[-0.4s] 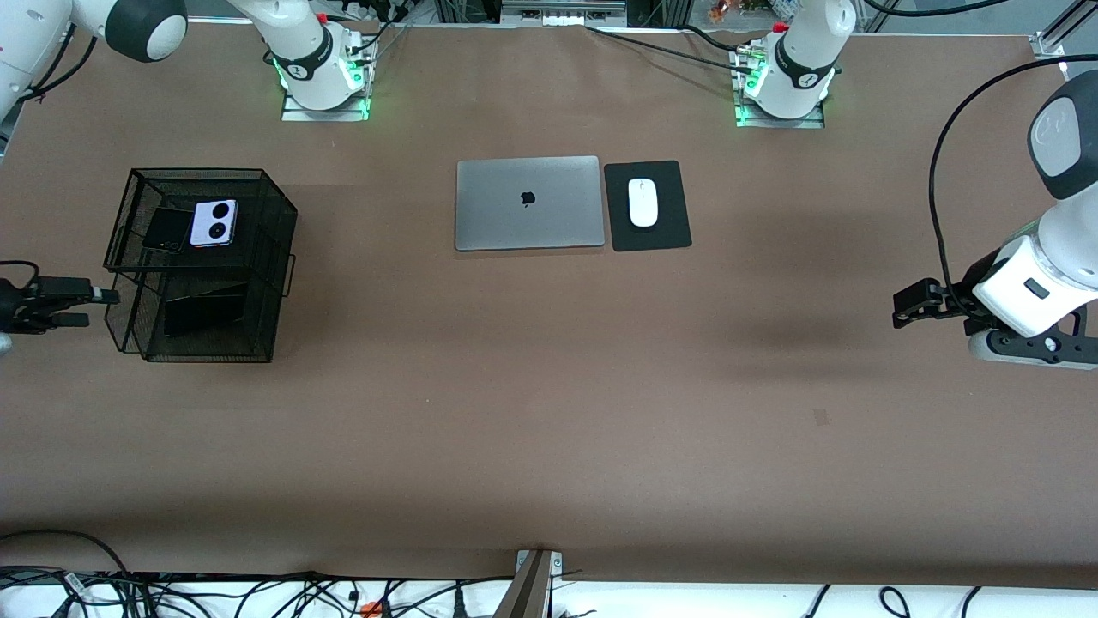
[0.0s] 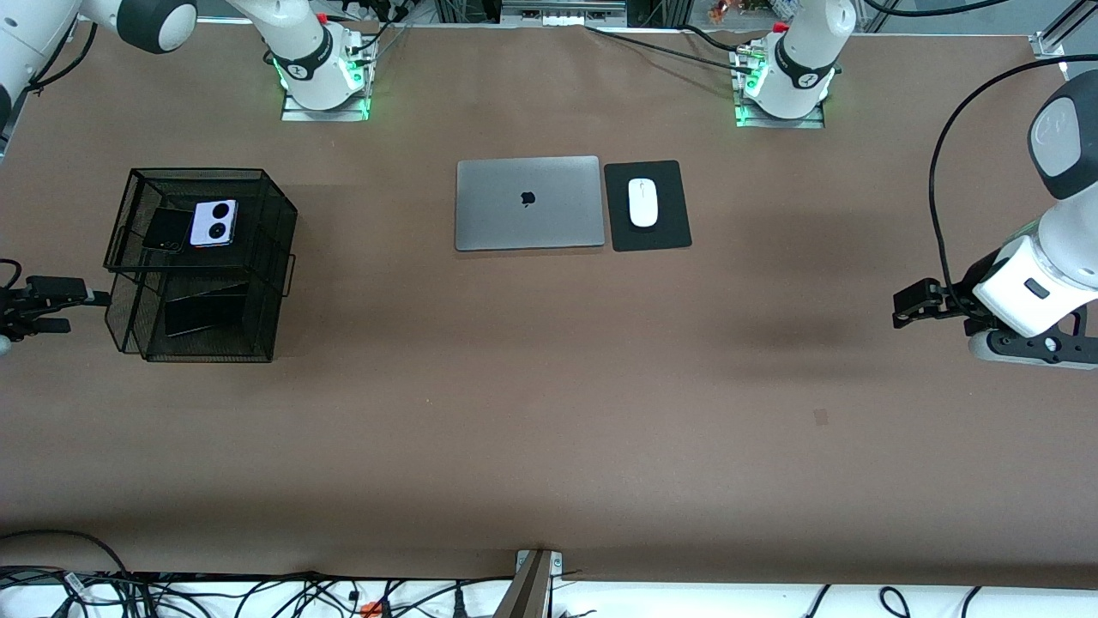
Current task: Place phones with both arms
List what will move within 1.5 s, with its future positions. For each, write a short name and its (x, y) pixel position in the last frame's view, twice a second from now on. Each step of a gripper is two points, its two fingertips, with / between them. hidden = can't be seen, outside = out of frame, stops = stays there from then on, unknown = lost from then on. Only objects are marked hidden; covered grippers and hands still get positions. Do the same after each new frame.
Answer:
robot's left gripper: (897, 321)/(963, 328) (903, 321)/(969, 327) (910, 312)/(977, 318) (914, 304)/(982, 309)
robot's right gripper: (70, 324)/(108, 300) (59, 313)/(119, 289) (79, 273)/(141, 260) (114, 246)/(178, 241)

